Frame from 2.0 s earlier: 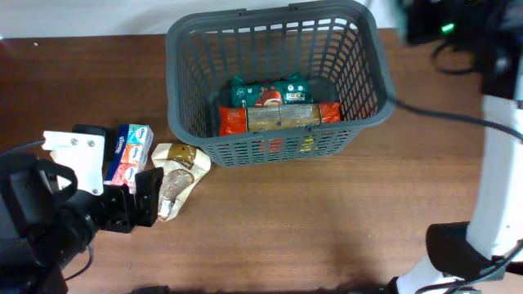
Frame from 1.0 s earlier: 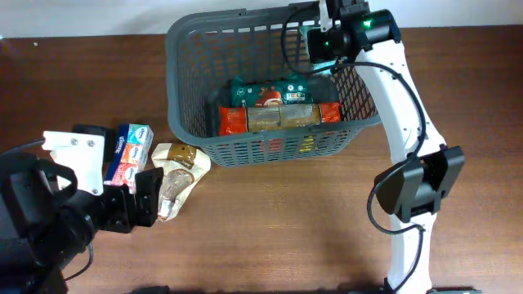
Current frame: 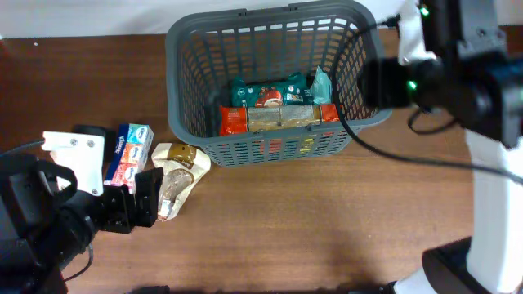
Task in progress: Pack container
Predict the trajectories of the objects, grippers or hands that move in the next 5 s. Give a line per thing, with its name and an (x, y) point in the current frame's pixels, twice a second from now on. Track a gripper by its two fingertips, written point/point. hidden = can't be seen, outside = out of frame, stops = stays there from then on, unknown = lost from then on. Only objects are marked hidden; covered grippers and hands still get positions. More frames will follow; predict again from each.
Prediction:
plain beige pouch: hidden hidden hidden (81, 173) (81, 173) (81, 173) (81, 173) (81, 173) (82, 172) (83, 166) (84, 116)
robot's left gripper: (102, 166)/(161, 172) (101, 166)/(161, 172) (101, 164)/(161, 170) (85, 168)/(145, 167) (38, 162)/(89, 140) (33, 167)/(77, 145) (45, 176)/(85, 158) (61, 182)/(98, 166) (78, 180)/(95, 173) (86, 177)/(92, 175) (65, 123)/(71, 122)
robot's right gripper: (359, 83)/(399, 78) (366, 125)/(404, 118) (360, 141)/(411, 131) stops

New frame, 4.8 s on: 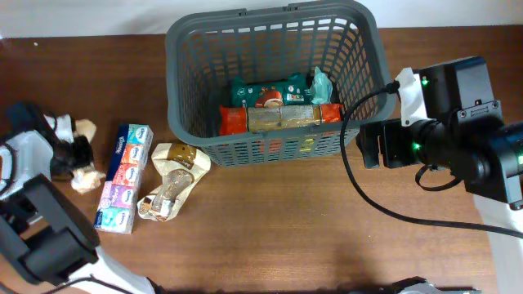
plain beige pouch: (84, 157) (83, 56) (196, 51) (219, 72) (222, 103) stops
robot's left gripper: (84, 161)/(89, 159) (80, 44)/(87, 44) (207, 45)/(213, 45) (214, 66)/(220, 66) (184, 54)/(210, 50) (90, 131)/(124, 123) (94, 188)/(134, 174) (90, 174)/(129, 158) (100, 168)/(141, 160) (108, 169)/(147, 163) (119, 167)/(144, 164)

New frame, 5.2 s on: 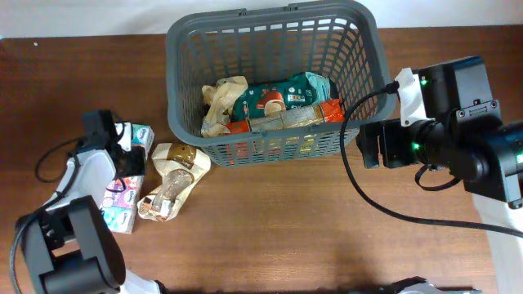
blue multicolour tissue multipack: (125, 178) (120, 110) (130, 55) (197, 53) (263, 51) (269, 68) (274, 86) (278, 96) stops
robot's left gripper: (121, 167)/(142, 164) (95, 119)/(116, 116) (145, 8)/(173, 18) (273, 21)/(288, 45) (271, 24)/(288, 57) (213, 10)/(256, 54) (97, 82)/(163, 100) (93, 134)/(147, 130) (116, 180)/(159, 168) (135, 190)/(172, 179) (147, 191)/(182, 180)

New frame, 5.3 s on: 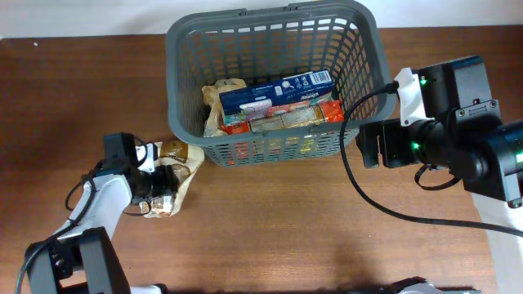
cream and brown pouch with window: (171, 178) (162, 169) (119, 116) (145, 66) (258, 45) (303, 61) (310, 92) (315, 108) stops
robot's left gripper: (156, 190)/(177, 183) (164, 186)/(167, 185) (116, 117)/(120, 116) (142, 49)/(146, 49) (263, 42)/(266, 44) (296, 68)/(298, 71) (278, 57)/(304, 98) (231, 51)/(278, 97) (214, 96)/(259, 139) (211, 107)/(256, 149) (156, 135)/(210, 164)

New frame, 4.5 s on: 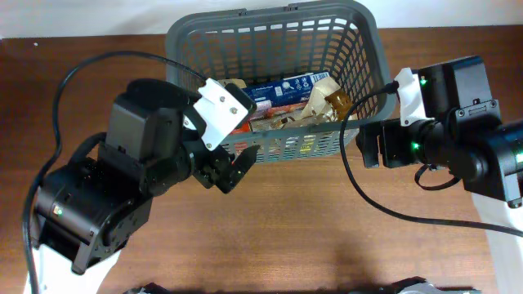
robot's left gripper: (211, 107)/(256, 149) (152, 141)/(206, 169) (145, 212)/(193, 225) (157, 198)/(200, 209) (163, 195)/(204, 206) stops
robot's right gripper: (359, 140)/(410, 131) (359, 140)/(410, 131) (359, 140)/(410, 131) (359, 140)/(410, 131) (359, 140)/(410, 131) (359, 140)/(410, 131) (368, 137)/(422, 126) (363, 190)/(410, 178) (355, 219)/(396, 208) (348, 225)/(386, 214) (347, 220)/(385, 210)

